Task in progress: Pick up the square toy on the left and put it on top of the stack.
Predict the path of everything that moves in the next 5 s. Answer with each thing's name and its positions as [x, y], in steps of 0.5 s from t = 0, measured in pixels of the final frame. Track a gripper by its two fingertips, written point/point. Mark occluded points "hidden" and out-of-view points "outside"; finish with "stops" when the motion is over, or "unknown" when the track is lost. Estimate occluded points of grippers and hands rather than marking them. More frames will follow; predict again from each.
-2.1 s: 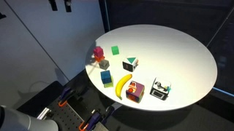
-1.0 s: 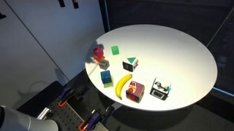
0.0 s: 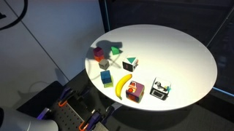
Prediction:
gripper: [114, 2]/[104, 2] [122, 15]/[113, 13] [127, 22]/[117, 20] [129, 24]/[117, 21] [129, 28]/[117, 25] [129, 28]/[117, 25] [131, 38]/[119, 34] [135, 50]/[124, 45] [134, 57]/[123, 53] [135, 60]/[124, 55] [136, 62]/[125, 57]

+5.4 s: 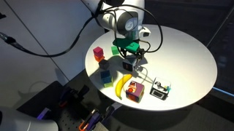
black and white soft cube with teal triangle: [131, 64] [131, 64] [131, 64] [131, 64] [131, 63] [132, 58] [128, 53] [122, 53] [115, 49] [109, 44] [103, 43]
gripper: [137, 62]/[126, 58] [136, 61]/[125, 57] [136, 62]/[125, 58] [135, 64]/[125, 59] [133, 63]/[128, 61] [133, 57]/[130, 56] [128, 52]/[126, 52] [122, 51]/[120, 51] [115, 49]/[113, 49] [109, 43]/[106, 42] [103, 41]/[101, 41]

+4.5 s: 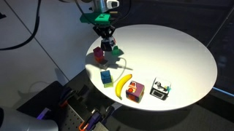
black and white soft cube with teal triangle: [108, 44] [103, 43] [100, 43] [99, 43] [99, 44] [98, 43] [96, 44] stops
gripper: [108, 42]/[106, 42] [103, 41]/[101, 41] [100, 42]/[98, 41] [99, 42]/[96, 42] [99, 42]/[96, 42] [98, 41]/[96, 41] [96, 42]/[94, 42] stops

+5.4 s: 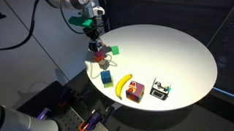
gripper: [95, 44]/[94, 43] [97, 44]/[92, 43] [99, 43]/[89, 41] [98, 40]/[88, 37] [97, 37]/[86, 36] [100, 38]/[88, 37] [99, 43]/[85, 41] [95, 41]/[82, 39] [95, 38]/[82, 34] [91, 41]/[79, 36] [88, 42]/[76, 36]

